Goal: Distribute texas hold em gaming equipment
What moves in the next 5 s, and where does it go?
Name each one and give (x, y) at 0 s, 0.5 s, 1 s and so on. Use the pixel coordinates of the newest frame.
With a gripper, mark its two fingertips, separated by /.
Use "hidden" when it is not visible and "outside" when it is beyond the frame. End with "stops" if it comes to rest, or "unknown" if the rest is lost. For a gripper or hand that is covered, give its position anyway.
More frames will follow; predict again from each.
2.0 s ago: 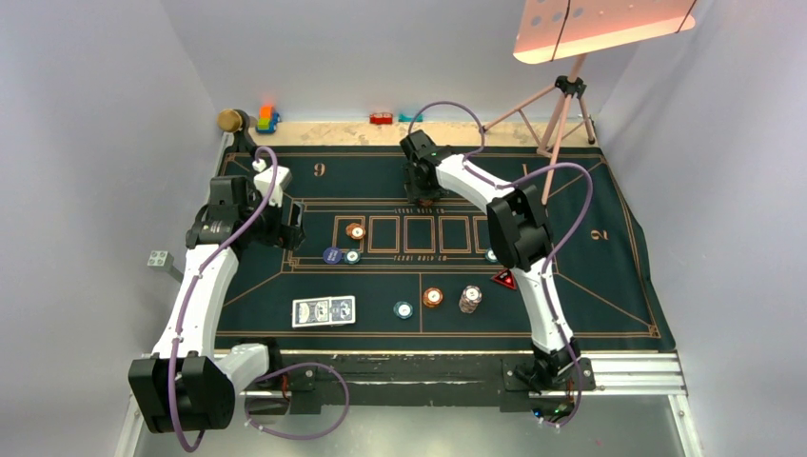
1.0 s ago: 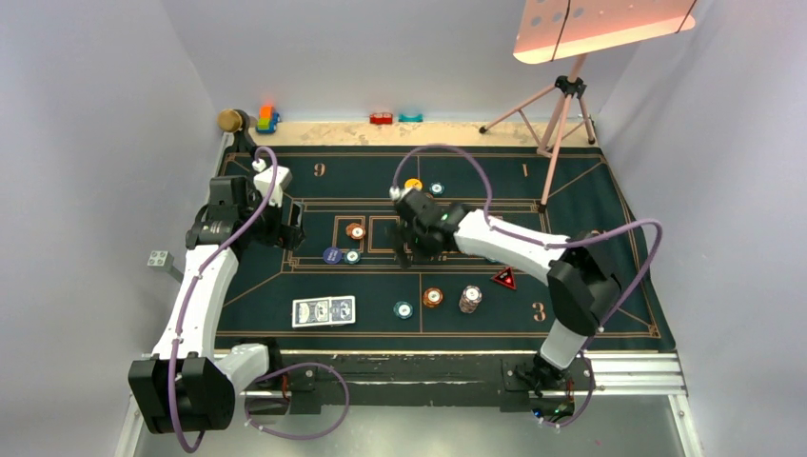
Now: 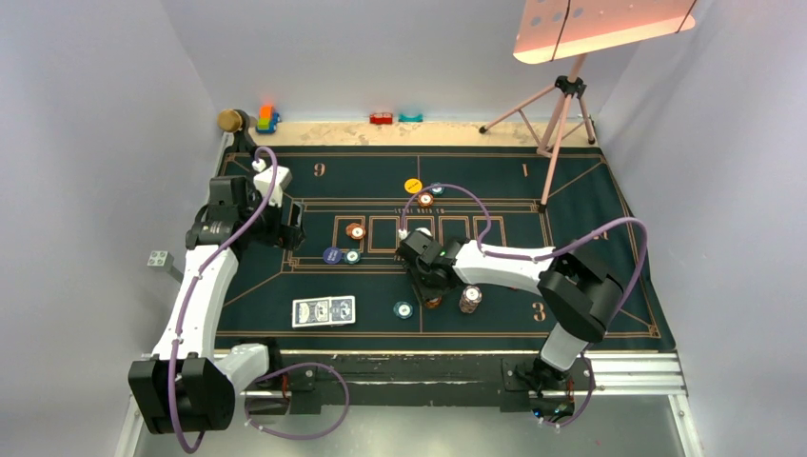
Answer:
orange poker chip stack: (432, 297) (438, 274) (503, 252) (530, 261) (525, 270) (525, 270) hidden hidden hidden hidden hidden
robot's right gripper: (423, 300)/(436, 295) (428, 272)/(442, 269) (503, 251)/(517, 254) (522, 257)/(535, 263) (511, 260)/(537, 275) (491, 240)/(524, 254) (453, 282)/(490, 282) (458, 294)/(490, 295) (462, 297)/(481, 298) (463, 297)/(479, 298) (453, 274)/(469, 274)

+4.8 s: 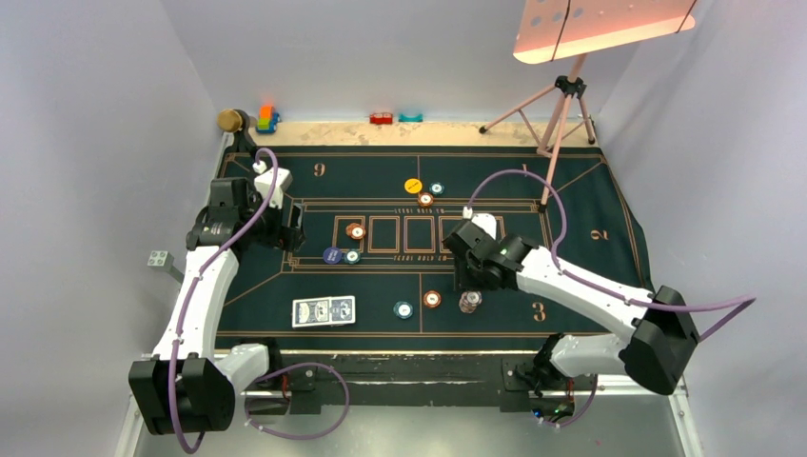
robot's right gripper: (460, 284)/(475, 284) (417, 260)/(432, 257) (377, 249)/(390, 245) (365, 252)/(377, 247) (363, 251)/(376, 246) (361, 251)/(376, 245) (363, 250)/(383, 240) (410, 259)/(444, 251) (446, 291)/(481, 287) (455, 299)/(487, 299) (457, 297)/(482, 298)

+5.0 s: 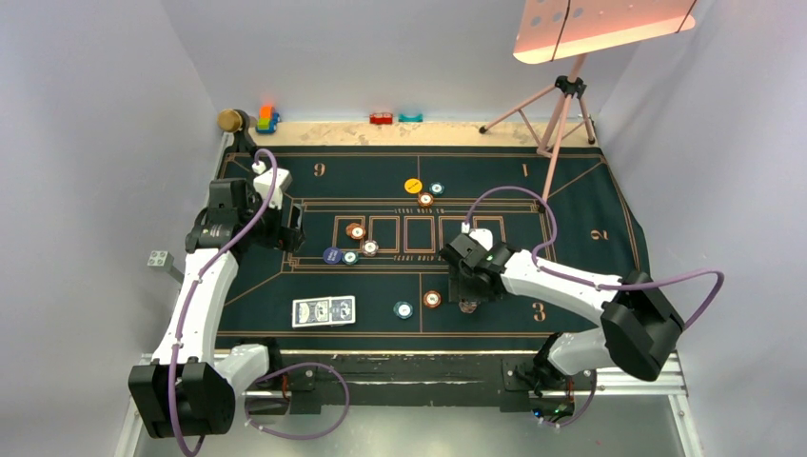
pink-and-white poker chip stack: (470, 299) (470, 299) hidden hidden (451, 196) stops
robot's right gripper: (458, 298)/(482, 299) (463, 298)/(478, 298) (466, 287)/(481, 288) (458, 212)/(472, 214) (448, 193)/(461, 195) (444, 196)/(457, 198) (438, 195)/(461, 198) (455, 207)/(484, 212) (459, 283)/(492, 288) (452, 303)/(483, 305) (460, 305)/(477, 306)

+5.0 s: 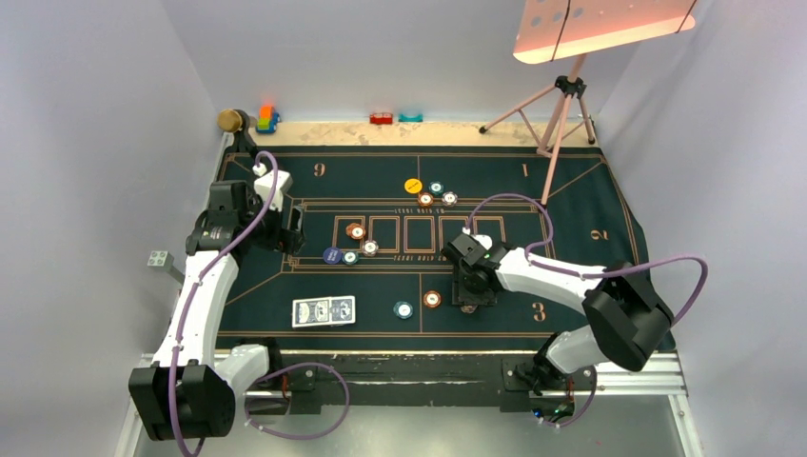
pink-and-white poker chip stack: (470, 302) (472, 300) (494, 296) stops
robot's left gripper: (270, 229)/(304, 239) (270, 229)/(304, 239) (270, 229)/(304, 239) (271, 230)/(304, 240) (277, 234)/(308, 247) (309, 251)/(327, 282) (314, 293)/(316, 330) (318, 295)/(316, 331) (322, 294)/(320, 329) stops
robot's right gripper: (460, 305)/(477, 306) (463, 304)/(478, 305) (477, 291)/(492, 295) (495, 293)/(509, 300) (487, 291)/(511, 303) (482, 258)/(513, 273) (475, 235)/(507, 249) (466, 224)/(497, 235) (467, 217)/(498, 228) (468, 214)/(499, 225) (459, 214)/(486, 224)

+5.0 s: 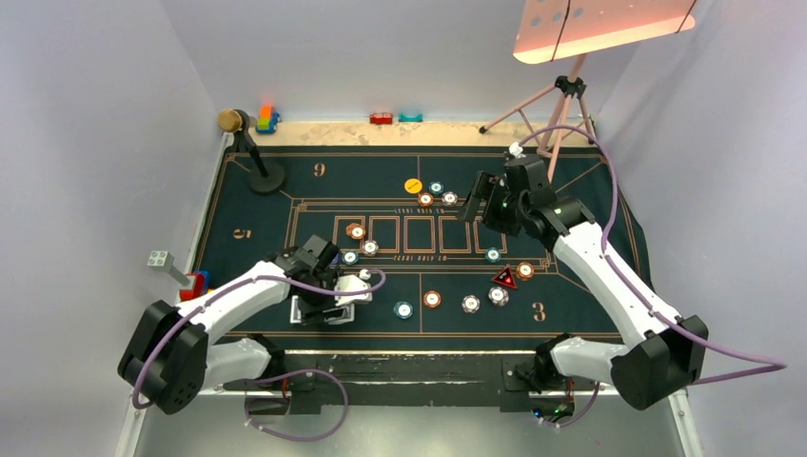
playing card deck in white holder: (322, 308) (336, 275) (352, 242) (355, 240) (357, 235) (360, 230) (366, 226) (371, 222) stops
robot's left gripper: (320, 299)/(321, 323) (338, 250)/(343, 276) (346, 233)/(353, 258) (350, 230)/(357, 254) (352, 224)/(359, 249) (353, 209)/(365, 244) (342, 203)/(355, 241) (357, 196)/(362, 235) (362, 198)/(363, 235) (361, 204)/(363, 236) (361, 211)/(364, 237)
robot's right gripper: (457, 214)/(484, 224) (424, 227)/(441, 234) (385, 234)/(398, 239) (368, 227)/(379, 232) (359, 232)/(365, 235) (363, 231)/(364, 232) (374, 221)/(375, 223) (375, 220)/(377, 221) stops

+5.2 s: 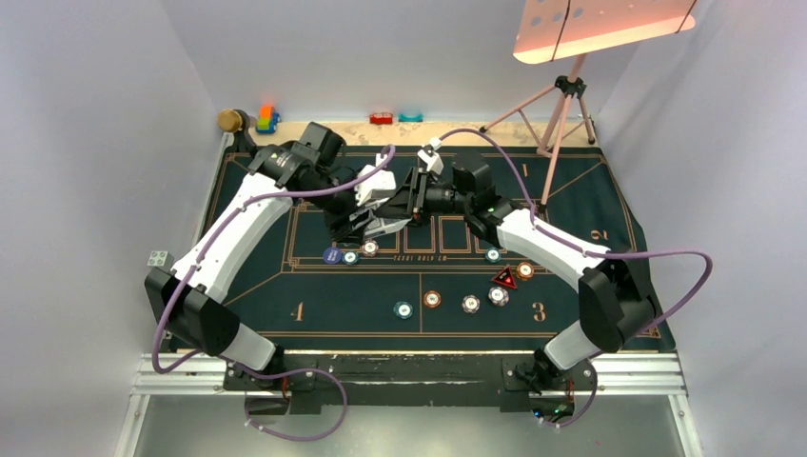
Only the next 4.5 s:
playing card deck in white holder: (377, 221) (377, 221) (373, 223) (375, 229) (376, 235) (377, 241) (381, 242) (379, 244) (375, 247) (372, 248)
robot's left gripper: (361, 218)/(364, 242) (361, 219)/(366, 243) (362, 217)/(368, 242) (355, 228)/(361, 252) (353, 235)/(358, 260) (356, 239)/(360, 263) (358, 241)/(362, 265) (357, 238)/(362, 262) (359, 230)/(366, 264) (362, 238)/(367, 271)
robot's right gripper: (376, 214)/(380, 219) (377, 216)/(379, 219) (382, 222)/(389, 230) (396, 216)/(405, 222) (386, 228)/(396, 234) (389, 232)/(396, 236) (392, 231)/(400, 237) (379, 235)/(382, 239) stops

